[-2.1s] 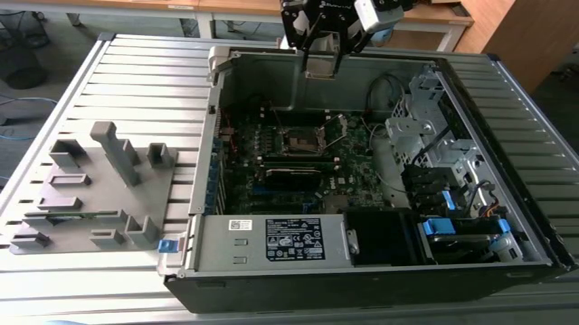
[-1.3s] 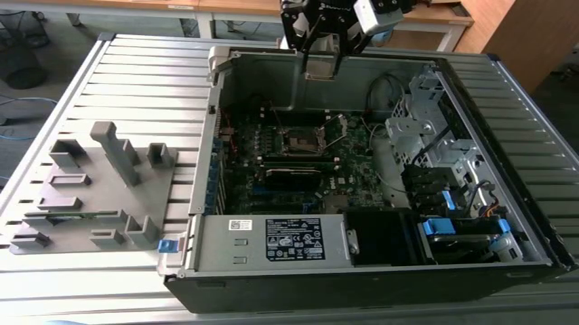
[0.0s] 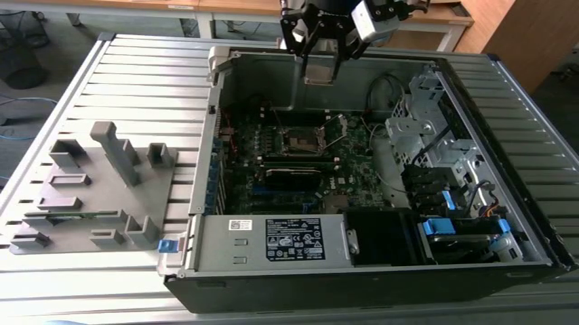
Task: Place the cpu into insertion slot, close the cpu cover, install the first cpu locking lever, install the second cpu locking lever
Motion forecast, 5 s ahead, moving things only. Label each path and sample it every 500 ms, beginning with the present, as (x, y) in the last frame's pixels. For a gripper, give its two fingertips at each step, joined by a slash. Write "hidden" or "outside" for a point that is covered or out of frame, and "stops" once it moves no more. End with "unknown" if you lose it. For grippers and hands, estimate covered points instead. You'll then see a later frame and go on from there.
square silver CPU: (318, 73) (318, 75) (317, 77) (316, 80) (316, 80) (316, 80) (316, 80) (316, 81) (316, 83) stops
gripper: (331, 79)/(306, 79) (331, 81)/(306, 80) (330, 82)/(305, 82) (329, 85)/(304, 85) (329, 85)/(304, 85) (329, 85)/(304, 85) (329, 85)/(304, 85) (328, 85)/(304, 85) (328, 87)/(303, 87) stops

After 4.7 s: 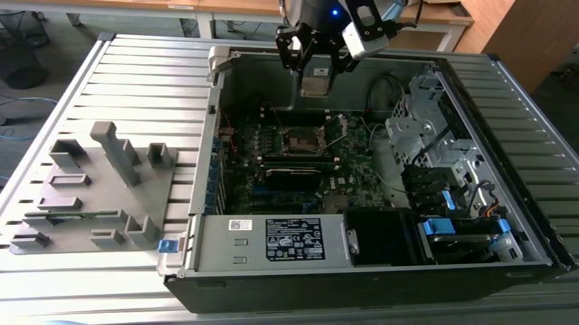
square silver CPU: (315, 87) (315, 87) (314, 91) (313, 95) (312, 99) (312, 101) (311, 103) (310, 105) (309, 108) (308, 112) (308, 115)
gripper: (327, 90)/(303, 91) (327, 91)/(303, 92) (327, 94)/(302, 95) (325, 98)/(302, 98) (325, 101)/(301, 102) (324, 104)/(301, 105) (324, 104)/(301, 105) (323, 105)/(300, 106) (322, 109)/(299, 110) (321, 112)/(299, 113) (321, 115)/(299, 116)

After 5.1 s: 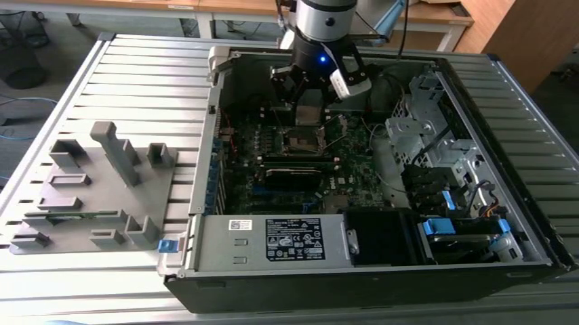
square silver CPU: (308, 116) (307, 118) (307, 121) (307, 123) (306, 124) stops
gripper: (321, 116)/(299, 117) (321, 119)/(298, 120) (320, 122)/(298, 123) (320, 123)/(298, 124) (320, 123)/(298, 124) (320, 125)/(298, 126) (319, 126)/(298, 127) (320, 126)/(298, 127) stops

